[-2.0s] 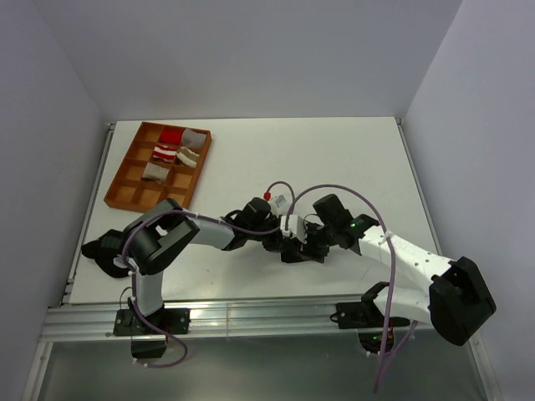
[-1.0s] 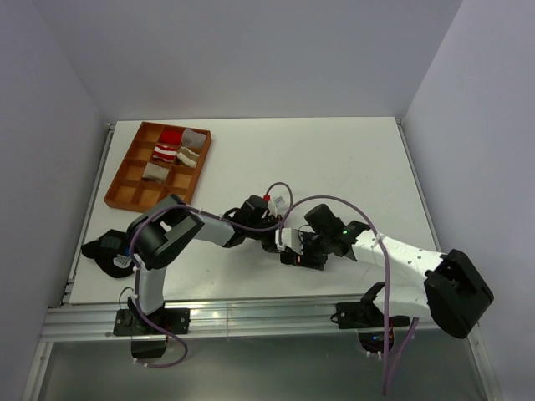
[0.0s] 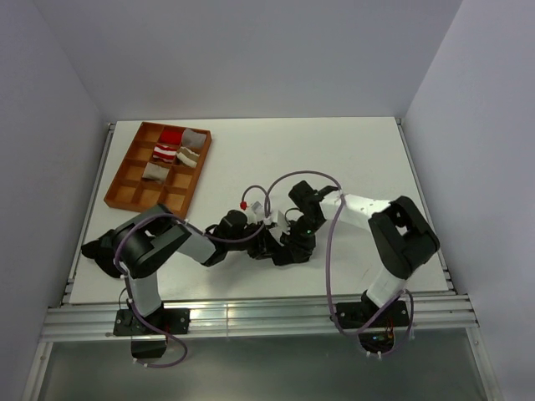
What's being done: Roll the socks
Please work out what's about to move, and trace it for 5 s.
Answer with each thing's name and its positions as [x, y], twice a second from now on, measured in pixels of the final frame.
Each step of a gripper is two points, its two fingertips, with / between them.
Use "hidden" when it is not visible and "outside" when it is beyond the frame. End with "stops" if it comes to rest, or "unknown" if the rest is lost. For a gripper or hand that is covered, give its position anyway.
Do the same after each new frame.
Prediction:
robot's left gripper: [281, 254]/[285, 252] [264, 254]/[271, 252] [267, 252]/[275, 252] [271, 253]/[279, 254] [273, 255]/[281, 256] [279, 254]/[286, 254] [285, 252]/[288, 252] [286, 250]/[289, 249] stops
robot's right gripper: [296, 260]/[296, 255] [294, 259]/[295, 256] [294, 259]/[295, 256] [295, 261]/[297, 258] [295, 261]/[297, 258] [295, 261]/[297, 258] [298, 261]/[300, 258] [298, 250]/[302, 245] [297, 249]/[302, 242] [296, 244]/[302, 235] [295, 243]/[301, 235]

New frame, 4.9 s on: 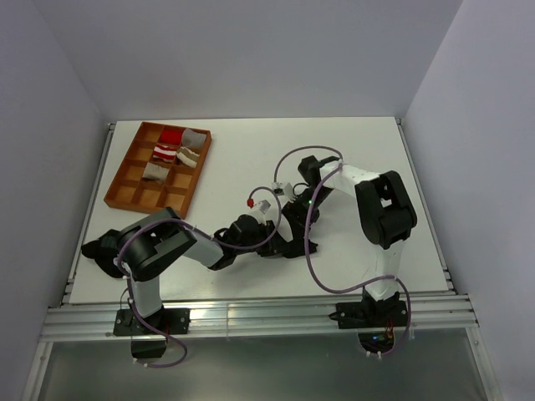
black rolled sock: [297, 247] [298, 248] [298, 249] [299, 253] [299, 254] [300, 254] [301, 254] [302, 254] stops
robot's left gripper: [288, 248]/[291, 248] [289, 248]/[292, 248] [289, 248]/[292, 247] [273, 251]/[280, 249] [278, 267]/[284, 261] [292, 262]/[296, 253] [295, 259]/[298, 250] [296, 260]/[301, 251] stops
robot's right gripper: [295, 242]/[301, 233] [298, 251]/[302, 243] [301, 249]/[301, 249] [300, 254]/[301, 254] [300, 254]/[300, 254] [299, 255]/[300, 254] [300, 255]/[301, 254] [303, 255]/[303, 254] [303, 256]/[303, 255] stops

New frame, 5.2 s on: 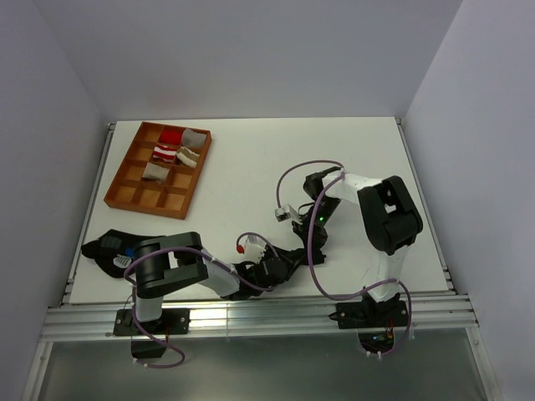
black rolled sock: [306, 256] [301, 253] [288, 247] [278, 236] [264, 214] [222, 174] [194, 158] [185, 166] [183, 173] [180, 174] [176, 172]
robot's left gripper: [299, 260]/[301, 254] [298, 257]/[300, 252] [281, 248]/[283, 244] [269, 236]/[272, 233] [256, 213]/[259, 210] [213, 160]/[216, 156] [185, 159]/[188, 155] [177, 167]/[178, 163] [176, 177]/[177, 173] [174, 175]/[176, 171] [171, 175]/[173, 171]
robot's right gripper: [307, 258]/[307, 256] [310, 259]/[309, 252] [315, 252]/[318, 243] [319, 239]/[324, 229] [320, 236]/[326, 226] [321, 225]/[327, 216] [322, 225]/[328, 216] [323, 225]/[328, 217] [324, 230]/[329, 223] [325, 234]/[330, 226] [327, 240]/[332, 232]

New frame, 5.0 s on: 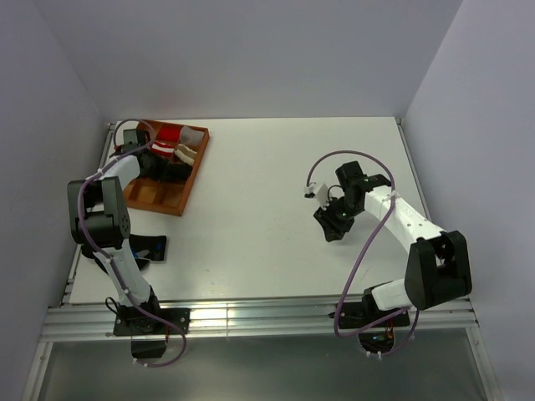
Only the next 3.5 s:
robot's left gripper: [171, 175]/[174, 171] [171, 178]/[174, 174] [171, 178]/[174, 175] [169, 180]/[176, 172] [166, 175]/[174, 165] [175, 165]/[186, 155] [250, 200]/[263, 198] [264, 202]/[276, 201]
robot's right gripper: [327, 240]/[332, 232] [329, 242]/[333, 235] [330, 244]/[334, 236] [330, 244]/[335, 236] [330, 244]/[334, 236] [328, 236]/[333, 228] [324, 221]/[332, 210] [323, 217]/[334, 205]

